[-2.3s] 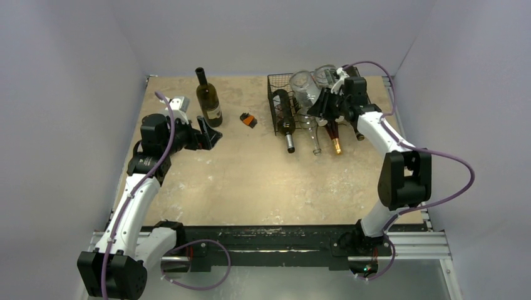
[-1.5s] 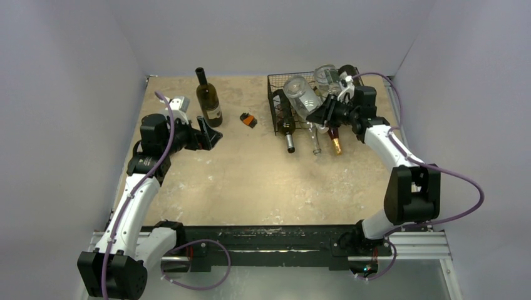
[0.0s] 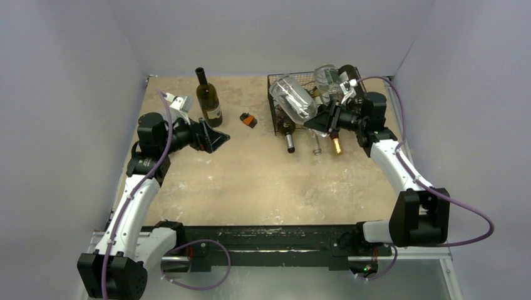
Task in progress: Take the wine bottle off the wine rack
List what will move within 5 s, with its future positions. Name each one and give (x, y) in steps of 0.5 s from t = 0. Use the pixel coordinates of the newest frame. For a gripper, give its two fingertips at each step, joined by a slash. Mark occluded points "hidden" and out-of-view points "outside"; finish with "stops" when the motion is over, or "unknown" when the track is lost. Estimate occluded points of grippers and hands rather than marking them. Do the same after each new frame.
clear bottle with red-marked label: (297, 102) (296, 121) (297, 149) (294, 159) (292, 166) (289, 172) (285, 179) (280, 184) stops
robot's left gripper: (214, 129)/(229, 136) (221, 131)/(234, 141) (230, 138)/(242, 150) (231, 139)/(243, 151) (232, 140)/(243, 151) (234, 141)/(245, 151) (253, 159)/(259, 174) (264, 176)/(270, 198) (270, 175)/(280, 199) (274, 177)/(283, 197) (274, 179)/(284, 199)
robot's right gripper: (305, 124)/(307, 124) (308, 142)/(311, 140) (316, 163)/(318, 157) (316, 167)/(318, 160) (317, 168)/(316, 160) (319, 166)/(315, 158) (312, 168)/(307, 162) (306, 170)/(300, 163) (304, 171)/(298, 165) (303, 174)/(297, 167) (302, 177)/(295, 169)

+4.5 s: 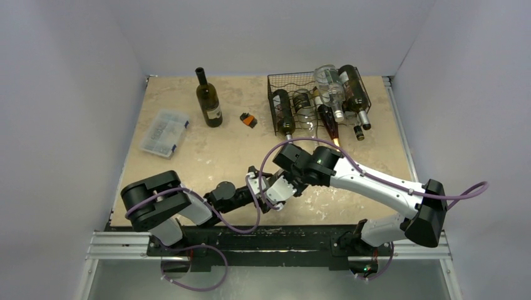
robot's left gripper: (274, 177)/(283, 197) (274, 179)/(284, 199) (272, 181)/(282, 200) (271, 182)/(281, 199) (264, 182)/(277, 201) (260, 178)/(274, 198) (245, 179)/(262, 193) (245, 176)/(263, 190) (261, 171)/(273, 192) (272, 164)/(283, 187) (276, 165)/(285, 183)
robot's right gripper: (303, 174)/(297, 167) (303, 177)/(296, 169) (289, 181)/(279, 166) (292, 184)/(282, 159) (306, 184)/(304, 156) (306, 189)/(304, 164) (308, 184)/(309, 159) (309, 181)/(311, 157) stops

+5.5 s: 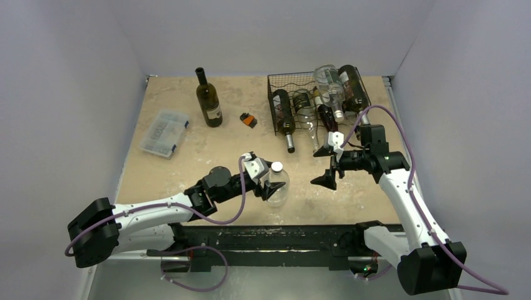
clear bottle with red-marked label: (276, 185) (276, 185) (276, 185) (277, 185) (277, 185) (266, 178) (252, 168) (223, 151) (205, 139) (190, 124) (182, 110)
robot's left gripper: (277, 166)/(285, 182) (277, 166)/(285, 181) (278, 167)/(285, 180) (281, 168)/(285, 175) (282, 167)/(286, 174) (277, 164)/(282, 170) (249, 147)/(255, 151) (219, 133)/(226, 135) (192, 116)/(199, 116) (176, 103)/(183, 102) (169, 86)/(177, 85)

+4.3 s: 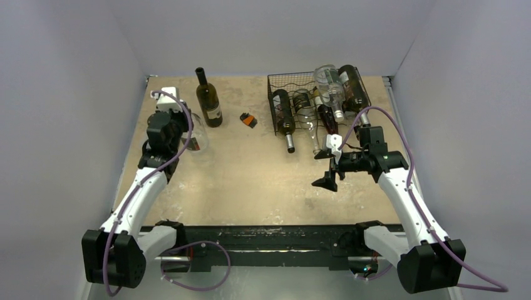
clear bottle with red-marked label: (193, 130) (185, 116) (182, 101) (183, 92) (185, 90) (186, 92) stops
robot's left gripper: (182, 109)/(189, 109) (172, 93)/(180, 92) (169, 76)/(176, 75) (171, 64)/(178, 63) (179, 70)/(186, 69) (179, 73)/(186, 72) (177, 72)/(189, 71) (155, 58)/(178, 56) (167, 101)/(189, 94) (191, 141)/(209, 141) (193, 147)/(211, 148)
robot's right gripper: (312, 183)/(314, 159) (312, 183)/(314, 159) (312, 184)/(314, 159) (311, 184)/(313, 160) (312, 185)/(313, 161) (312, 185)/(313, 161) (312, 185)/(313, 162) (312, 185)/(314, 161) (314, 183)/(317, 159) (317, 155)/(324, 130) (324, 117)/(344, 103)

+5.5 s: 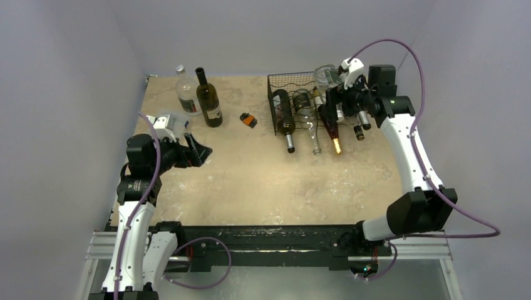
robot's right gripper: (323, 111)/(342, 101) (323, 106)/(342, 95) (323, 103)/(342, 93) (322, 103)/(341, 95) (324, 104)/(344, 98) (326, 107)/(341, 104) (328, 110)/(337, 108) (331, 110)/(338, 109) (331, 113)/(337, 112) (331, 116)/(337, 117) (327, 116)/(333, 116)

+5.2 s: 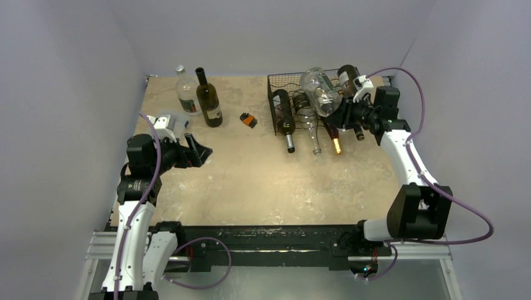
clear bottle with dark label: (323, 94) (317, 100) (311, 113) (311, 127) (315, 142) (320, 156) (322, 165) (324, 173) (325, 176) (327, 180) (323, 191)
robot's left gripper: (192, 149)/(212, 150) (193, 149)/(212, 150) (195, 149)/(214, 151) (203, 149)/(219, 152) (215, 151)/(228, 154) (234, 161)/(243, 166) (248, 165)/(256, 171) (266, 172)/(275, 179) (280, 174)/(290, 185) (275, 174)/(286, 186) (284, 178)/(293, 199)
robot's right gripper: (326, 118)/(331, 117) (323, 123)/(327, 121) (323, 136)/(326, 132) (328, 146)/(331, 141) (336, 157)/(338, 150) (345, 163)/(345, 154) (351, 160)/(349, 151) (349, 161)/(345, 153) (350, 161)/(345, 155) (350, 166)/(345, 160) (343, 176)/(337, 170)

